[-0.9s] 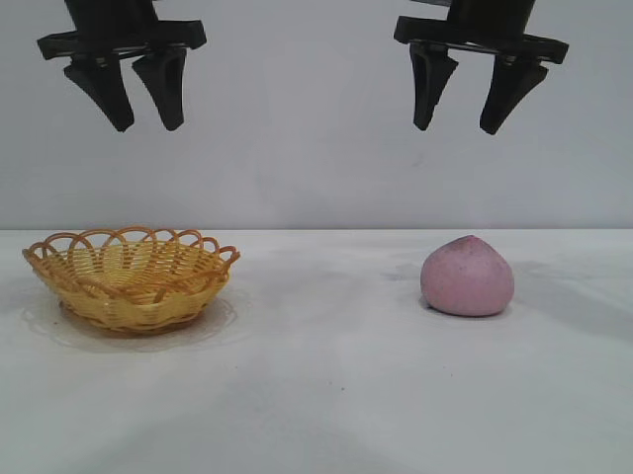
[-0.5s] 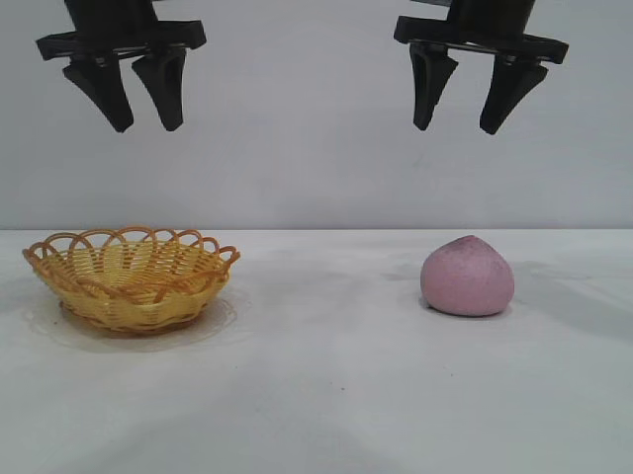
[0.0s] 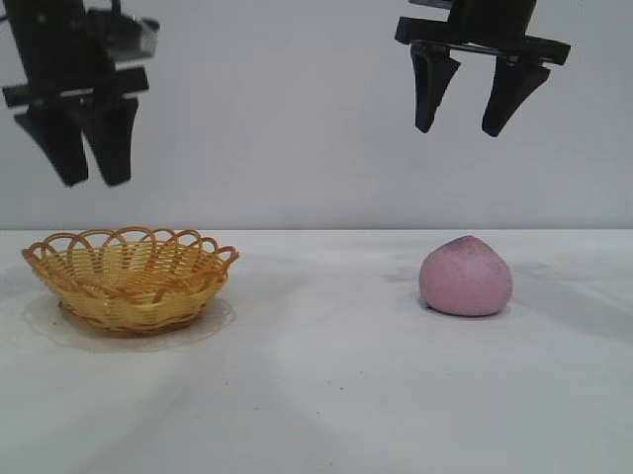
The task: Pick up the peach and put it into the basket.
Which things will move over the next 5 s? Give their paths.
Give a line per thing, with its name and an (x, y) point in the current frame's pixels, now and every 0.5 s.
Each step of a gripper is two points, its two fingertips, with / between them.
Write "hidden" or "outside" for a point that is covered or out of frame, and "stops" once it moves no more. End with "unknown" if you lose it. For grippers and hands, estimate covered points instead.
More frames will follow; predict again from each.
yellow wicker basket: (132, 280) (164, 256) (226, 210) (255, 268) (252, 297) stops
left gripper: (73, 185)/(117, 185) (97, 224)/(129, 219) (135, 207)/(153, 191) (144, 270)/(165, 250) (116, 302)/(176, 260) (38, 260)/(122, 213) outside outside outside outside outside
right gripper: (423, 131)/(492, 135) (420, 132)/(488, 136) (419, 132)/(484, 136) (418, 132)/(483, 136) (418, 132)/(483, 136) (418, 132)/(482, 136) (416, 131)/(479, 136) (413, 131)/(476, 136) (412, 145)/(476, 152) (429, 187)/(497, 193) (428, 235)/(497, 239)

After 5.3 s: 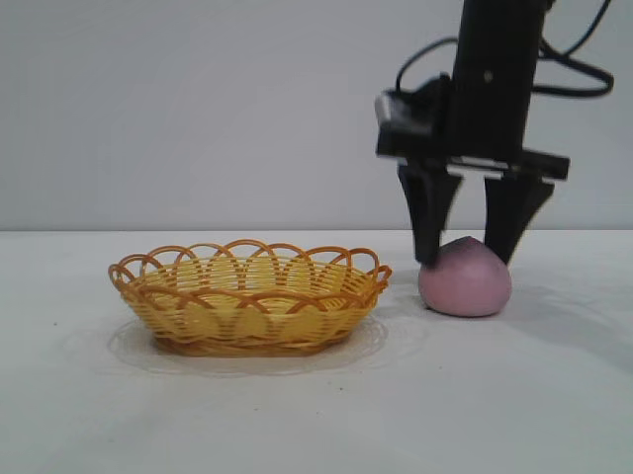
pink peach: (466, 277) (385, 232) (285, 228) (256, 272) (246, 276) stops
right gripper: (427, 263)/(497, 266) (374, 229)/(407, 209) (271, 227)/(308, 206) (277, 164)/(342, 159) (427, 125)/(498, 132) (585, 212)/(631, 216) outside outside outside outside outside

